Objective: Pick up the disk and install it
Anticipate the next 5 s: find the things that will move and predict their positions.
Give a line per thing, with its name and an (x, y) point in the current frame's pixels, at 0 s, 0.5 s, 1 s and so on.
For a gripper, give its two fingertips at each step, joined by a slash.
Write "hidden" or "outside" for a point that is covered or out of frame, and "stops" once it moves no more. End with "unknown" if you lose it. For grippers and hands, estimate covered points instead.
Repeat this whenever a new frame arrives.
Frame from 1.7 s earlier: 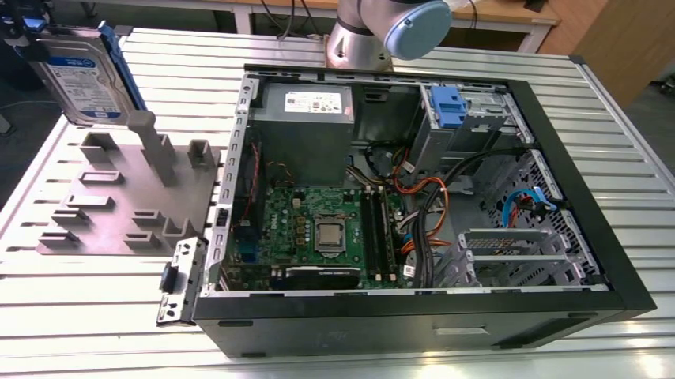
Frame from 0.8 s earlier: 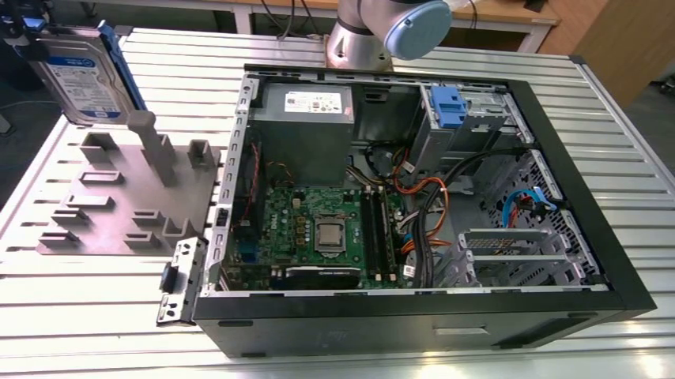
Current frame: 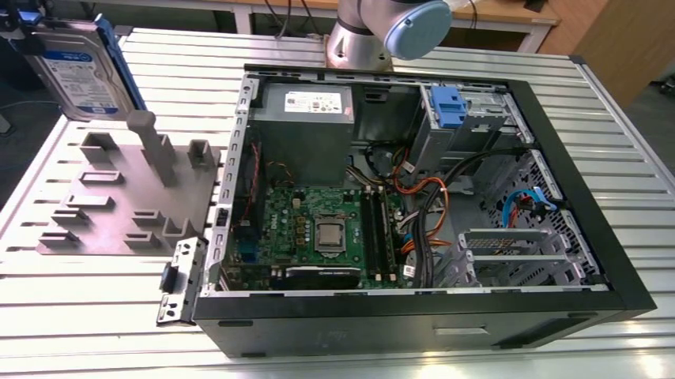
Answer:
hard disk in blue caddy: (82, 72) (79, 66) (76, 62) (74, 58) (72, 55) (71, 54) (71, 53) (70, 53) (70, 52) stops
gripper: (51, 45)/(41, 57) (47, 38)/(36, 50) (43, 31)/(32, 44) (40, 27)/(29, 39) (38, 23)/(26, 36) (37, 22)/(25, 34) (37, 22)/(25, 34) (36, 21)/(24, 33) (36, 20)/(24, 32) stops

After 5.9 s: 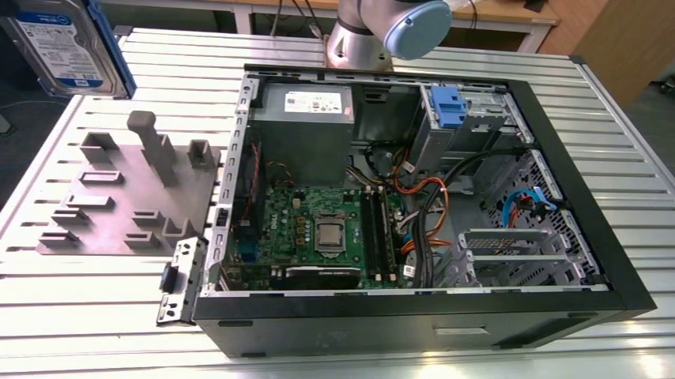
hard disk in blue caddy: (64, 43) (62, 39) (58, 33) (55, 28) (53, 25) (50, 21) (49, 18) (47, 16) (46, 13) (43, 10) (41, 6)
gripper: (27, 7)/(15, 19) outside/(10, 12) outside/(5, 4) outside outside outside outside outside outside outside outside

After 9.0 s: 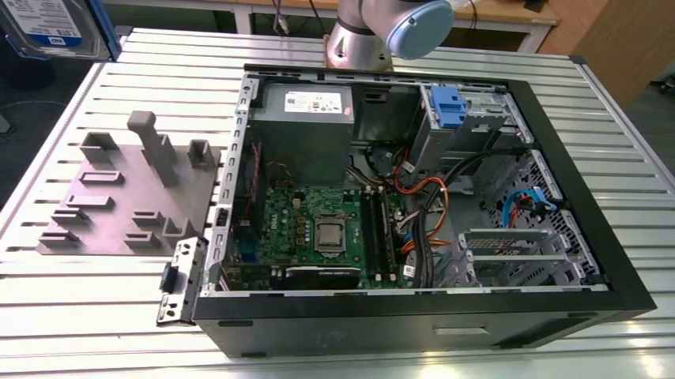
hard disk in blue caddy: (42, 5) (43, 6) (45, 6) (46, 7) (48, 7) (49, 7) (50, 7) (52, 7) (54, 7) stops

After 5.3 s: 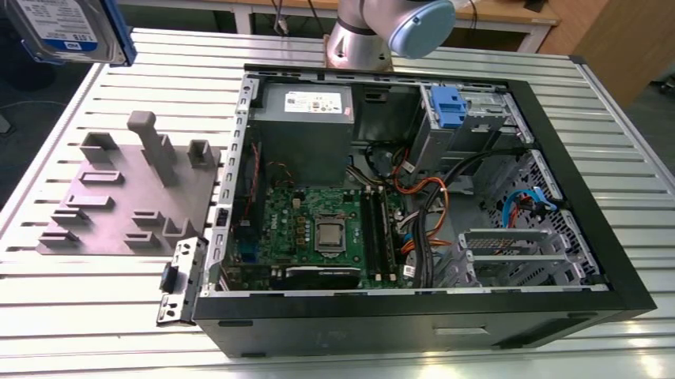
hard disk in blue caddy: (58, 7) (60, 7) (61, 7) (62, 7) (64, 8) (65, 8) (66, 8) (67, 8) (72, 9) (76, 9) (80, 9)

